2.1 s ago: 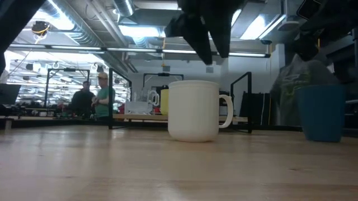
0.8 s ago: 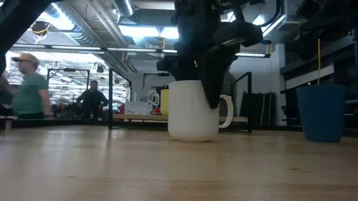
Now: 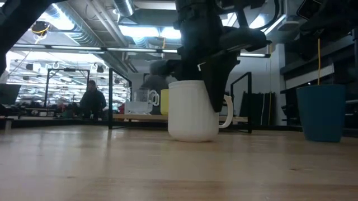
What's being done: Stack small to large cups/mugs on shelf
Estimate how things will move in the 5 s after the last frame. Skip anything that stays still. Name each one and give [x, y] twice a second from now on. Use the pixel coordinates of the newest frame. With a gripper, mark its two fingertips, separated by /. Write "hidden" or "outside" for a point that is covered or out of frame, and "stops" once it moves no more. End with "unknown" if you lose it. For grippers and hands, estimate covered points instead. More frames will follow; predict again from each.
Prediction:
white mug: [196, 111] [196, 111] [196, 111] [196, 111] [192, 108] [187, 96] [181, 84] [177, 90] [175, 98] [180, 94] [184, 88]
robot's left gripper: [203, 113]/[215, 112] [206, 101]/[219, 99] [208, 98]/[221, 96] [208, 103]/[220, 102] [206, 100]/[206, 100] [194, 62]/[194, 62] [182, 73]/[182, 73] [180, 86]/[180, 86] [178, 94]/[178, 94] [181, 87]/[181, 87] [185, 80]/[185, 80]

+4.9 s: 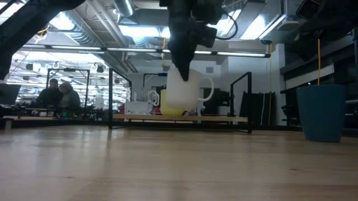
white mug: [186, 89] [182, 92] [182, 99] [180, 101] [178, 95] [178, 95] [181, 97] [180, 98] stops
robot's left gripper: [185, 82]/[185, 82] [183, 75]/[183, 75] [183, 90]/[183, 90] [182, 93]/[182, 93] [181, 84]/[181, 84] [181, 89]/[181, 89] [182, 92]/[183, 91] [182, 91]/[183, 90] [184, 78]/[186, 77] [201, 37]/[206, 31] [212, 30]/[217, 21]

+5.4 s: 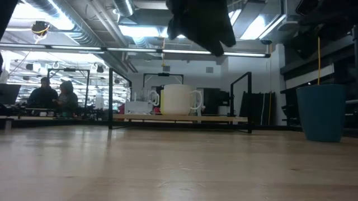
dark blue cup: [322, 113] [322, 113] [322, 113] [322, 113] [322, 113] [322, 113] [322, 113] [322, 113] [313, 113] [278, 60] [244, 24]
robot's left gripper: [221, 55]/[230, 47] [199, 70]/[206, 66] [163, 39]/[166, 37] [136, 39]/[137, 38] [146, 41]/[149, 37] [149, 44]/[152, 39] stops
robot's right gripper: [300, 30]/[286, 51] [299, 16]/[285, 36] [306, 20]/[292, 35] [314, 44]/[299, 53] [323, 40]/[301, 51] [320, 78]/[301, 80] [315, 97]/[297, 99] [310, 110]/[295, 109] [299, 107]/[297, 107] [276, 59]/[276, 59] [252, 10]/[251, 10]

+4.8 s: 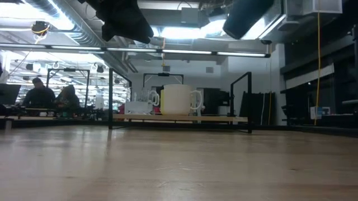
dark blue cup: [248, 12] [239, 42] [228, 68] [222, 86] [220, 97] stops
robot's right gripper: [250, 13]/[250, 13] [243, 25]/[243, 25] [227, 62]/[227, 62] [217, 81]/[217, 81] [218, 91]/[218, 91] [218, 91]/[218, 92] [220, 78]/[218, 79] [223, 36]/[225, 41] [246, 0]/[246, 15] outside/[312, 4] outside

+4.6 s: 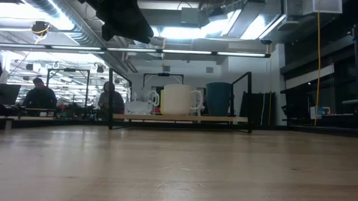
teal green cup: hidden hidden hidden hidden hidden [355, 39] hidden hidden [208, 4] [208, 28] [209, 58]
robot's right gripper: outside outside outside outside outside/[357, 102] outside outside outside outside [213, 24]/[213, 24] [212, 54]/[212, 54]

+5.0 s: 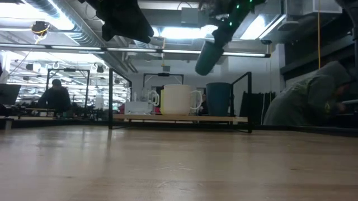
teal green cup: [209, 58] [208, 81] [210, 87] [211, 87] [211, 92] [211, 96] stops
robot's right gripper: [212, 54]/[212, 54] [209, 77]/[209, 77] [209, 84]/[209, 84] [209, 86]/[209, 86] [207, 87]/[207, 87] [208, 94]/[208, 94] [210, 95]/[210, 95] [210, 95]/[210, 96] [210, 95]/[210, 96] [210, 95]/[210, 96] [214, 96]/[214, 97]

